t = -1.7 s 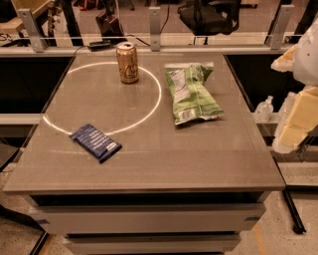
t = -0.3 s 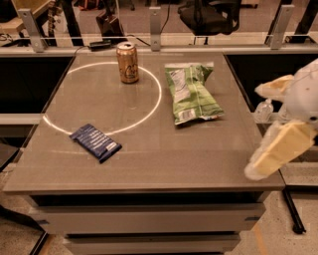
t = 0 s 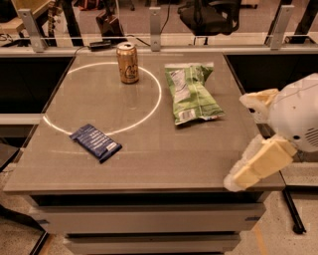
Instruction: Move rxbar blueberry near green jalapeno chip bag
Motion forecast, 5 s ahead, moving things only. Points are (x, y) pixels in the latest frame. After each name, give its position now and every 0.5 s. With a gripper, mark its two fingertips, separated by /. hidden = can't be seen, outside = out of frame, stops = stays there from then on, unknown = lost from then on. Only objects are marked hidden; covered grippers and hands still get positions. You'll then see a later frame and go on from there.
robot gripper with yellow padded fingers: (228, 185)/(241, 99) (191, 188)/(217, 110) (172, 188)/(205, 114) (157, 187)/(196, 115) (126, 177)/(173, 114) (103, 167)/(156, 113) (101, 165)/(155, 113) (94, 167)/(154, 113) (83, 168)/(149, 113) (74, 162)/(140, 110) (63, 152)/(127, 104)

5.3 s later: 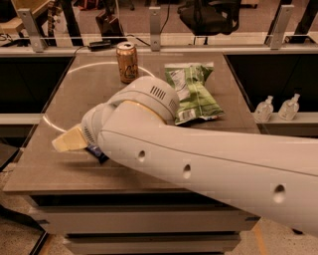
blue rxbar blueberry bar: (96, 143) (96, 143) (96, 143) (95, 143) (95, 143) (92, 149) (99, 149) (117, 147) (138, 143) (152, 140) (163, 136)
robot gripper with yellow padded fingers: (55, 146)/(118, 100) (56, 153)/(116, 108) (58, 159)/(113, 117) (61, 156)/(108, 122) (64, 153)/(103, 128) (70, 149)/(95, 135) (78, 150)/(102, 136) (97, 150)/(121, 135) (119, 145)/(144, 132) (133, 141)/(159, 130) (144, 137)/(169, 126)

